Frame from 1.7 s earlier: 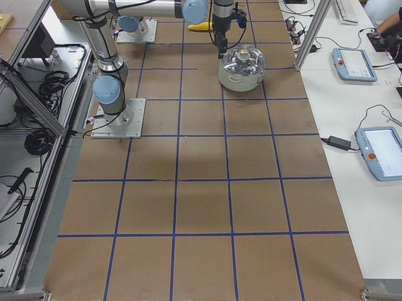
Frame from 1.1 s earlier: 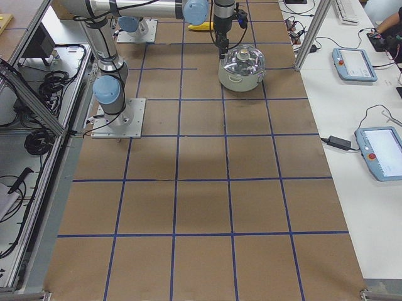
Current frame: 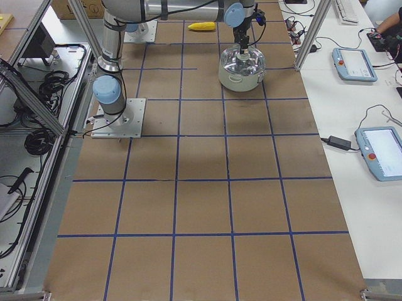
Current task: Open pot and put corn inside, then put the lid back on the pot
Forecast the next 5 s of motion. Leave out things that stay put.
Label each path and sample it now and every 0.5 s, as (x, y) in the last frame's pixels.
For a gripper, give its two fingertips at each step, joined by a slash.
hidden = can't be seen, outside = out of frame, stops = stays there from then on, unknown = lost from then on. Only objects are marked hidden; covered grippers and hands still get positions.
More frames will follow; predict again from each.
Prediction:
glass pot lid: (242, 60) (242, 60) (242, 60) (242, 59) (242, 58) (239, 53) (234, 50) (227, 59) (220, 67) (218, 71) (218, 73)
left gripper: (242, 54)/(242, 48) (245, 56)/(244, 50) (248, 58)/(246, 51) (247, 56)/(246, 51) (246, 54)/(245, 50) (242, 49)/(241, 44) (238, 45)/(236, 40) (231, 54)/(229, 49) (224, 63)/(223, 57) (222, 67)/(220, 61) (222, 68)/(220, 63)

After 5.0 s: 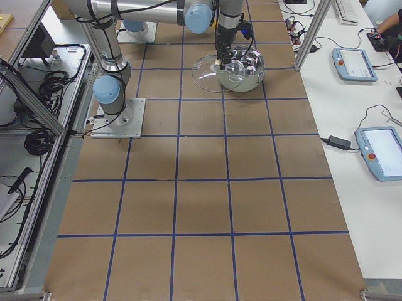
glass pot lid: (218, 73) (218, 74) (217, 75) (217, 75) (217, 75) (219, 73) (220, 71) (230, 61) (239, 55) (242, 56) (242, 57)
yellow corn cob: hidden hidden (241, 29) (243, 41) (245, 54) (244, 60) (243, 65) stops
left gripper: (222, 68)/(220, 63) (222, 70)/(220, 64) (222, 71)/(220, 65) (222, 71)/(220, 65) (222, 71)/(220, 65) (223, 69)/(222, 63) (224, 66)/(223, 61) (234, 56)/(232, 51) (244, 49)/(242, 44) (247, 50)/(245, 45) (247, 52)/(245, 47)
right gripper: outside outside (245, 31)/(245, 26) (247, 44)/(247, 38) (249, 57)/(248, 51) (250, 51)/(249, 45) (250, 41)/(249, 35) outside outside outside outside

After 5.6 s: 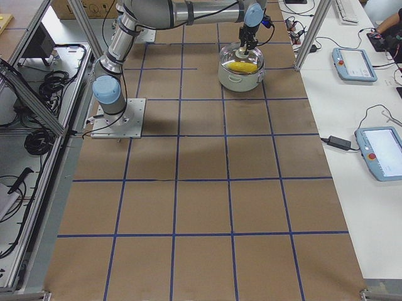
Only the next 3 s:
left gripper: (246, 54)/(244, 49) (247, 55)/(245, 49) (249, 55)/(245, 49) (251, 54)/(245, 47) (253, 54)/(244, 45) (242, 54)/(234, 44) (231, 53)/(224, 44)

